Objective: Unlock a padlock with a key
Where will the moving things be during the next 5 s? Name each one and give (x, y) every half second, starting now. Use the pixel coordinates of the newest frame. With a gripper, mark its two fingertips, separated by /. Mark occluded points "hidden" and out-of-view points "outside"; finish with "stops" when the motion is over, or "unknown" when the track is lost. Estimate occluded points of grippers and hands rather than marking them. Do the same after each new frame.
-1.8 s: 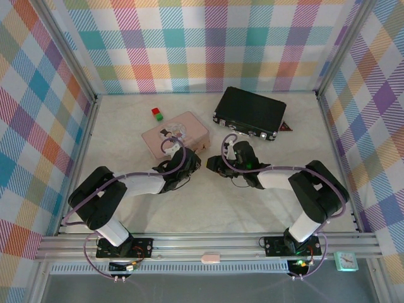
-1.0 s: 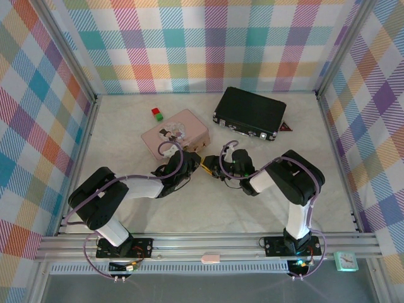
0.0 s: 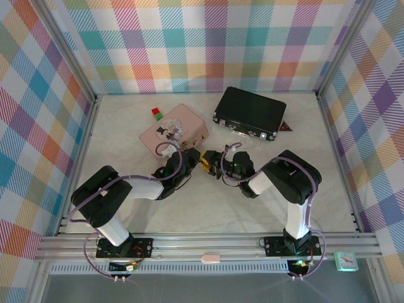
pink tin case: (174, 132) (174, 130) (174, 126) (174, 124) (177, 130) (180, 136) (181, 138) (181, 136) stops
brass padlock: hidden hidden (191, 139) (191, 138) (191, 148) hidden hidden hidden hidden hidden hidden
robot's left gripper: (195, 148)/(196, 147) (194, 148)/(196, 146) (194, 141)/(195, 140) (192, 138)/(193, 137) (195, 148)/(197, 147) (196, 163)/(198, 162) (183, 162)/(196, 156) (164, 160)/(179, 153) (162, 155)/(177, 147) (149, 161)/(165, 152) (146, 157)/(162, 148)
robot's right gripper: (199, 154)/(200, 159) (199, 157)/(199, 157) (200, 147)/(200, 147) (199, 144)/(199, 144) (204, 149)/(204, 154) (218, 143)/(224, 147) (220, 151)/(229, 151) (193, 172)/(202, 167) (187, 172)/(196, 164) (182, 168)/(190, 160) (190, 171)/(197, 164)

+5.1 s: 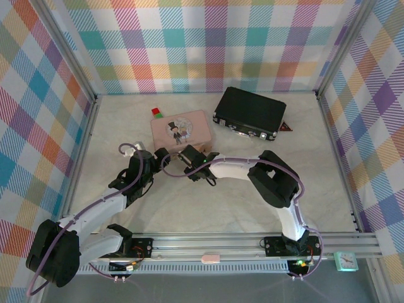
robot's left gripper: (145, 157)/(161, 148) (157, 160)/(168, 153) (168, 160)/(178, 153) (160, 156)/(171, 148) (159, 157)/(170, 149) (166, 158)/(175, 151) (165, 157)/(174, 149) (160, 155)/(169, 146) (138, 148)/(150, 135) (143, 128)/(156, 119) (152, 127)/(163, 121)
robot's right gripper: (191, 170)/(197, 165) (193, 164)/(193, 164) (190, 167)/(192, 164) (186, 163)/(192, 157) (188, 163)/(191, 160) (186, 160)/(186, 160) (184, 163)/(192, 155) (182, 158)/(190, 153) (184, 156)/(188, 153) stops

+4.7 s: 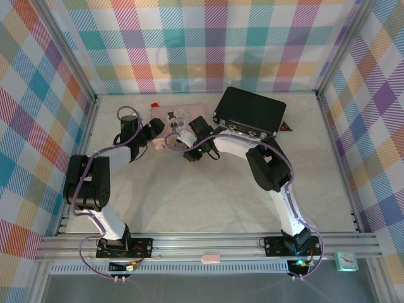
pink tin case: (179, 126) (180, 126) (180, 126) (180, 125) (180, 125) (179, 124) (179, 124) (178, 124) (177, 124) (173, 125) (170, 127)
brass padlock: (181, 146) (181, 146) (181, 146) (182, 147) (183, 148) (183, 149) (182, 149) (182, 149) (180, 149) (177, 150) (174, 151)
small metal key: hidden hidden hidden hidden hidden (186, 157) (186, 158) (186, 158) (185, 158) (182, 157) (178, 155)
robot's left gripper: (149, 128)/(161, 121) (152, 129)/(164, 122) (147, 134)/(159, 127) (168, 150)/(177, 144) (176, 145)/(181, 141) (180, 141)/(180, 141) (181, 141)/(181, 140) (181, 141)/(181, 140) (176, 141)/(176, 141) (169, 142)/(169, 141) (163, 144)/(163, 143)
robot's right gripper: (185, 155)/(187, 151) (185, 155)/(188, 151) (184, 154)/(186, 150) (184, 154)/(186, 150) (184, 154)/(186, 151) (183, 151)/(183, 151) (190, 139)/(200, 133) (198, 118)/(212, 117) (198, 120)/(204, 121) (195, 122)/(201, 124) (192, 124)/(198, 126)

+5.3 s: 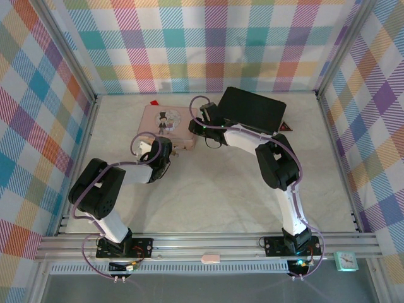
brass padlock: (172, 151) (168, 152) (164, 153) (162, 154) hidden hidden hidden (205, 186) stops
small metal key: (176, 155) (173, 155) (169, 155) (167, 156) (163, 160) (177, 172) (191, 185) (203, 195) stops
robot's left gripper: (161, 143)/(161, 142) (156, 144)/(156, 144) (152, 144)/(152, 144) (147, 146)/(147, 146) (147, 150)/(147, 150) (160, 153)/(161, 152) (196, 171)/(197, 170) (205, 175)/(208, 175) (188, 160)/(207, 160) (121, 138)/(144, 133) (113, 150)/(134, 145)
robot's right gripper: (192, 124)/(198, 126) (193, 125)/(198, 126) (193, 125)/(198, 126) (192, 125)/(202, 127) (192, 123)/(205, 127) (202, 134)/(218, 133) (232, 145)/(253, 146) (256, 145)/(277, 150) (269, 140)/(290, 144) (274, 144)/(296, 147) (271, 144)/(292, 145)

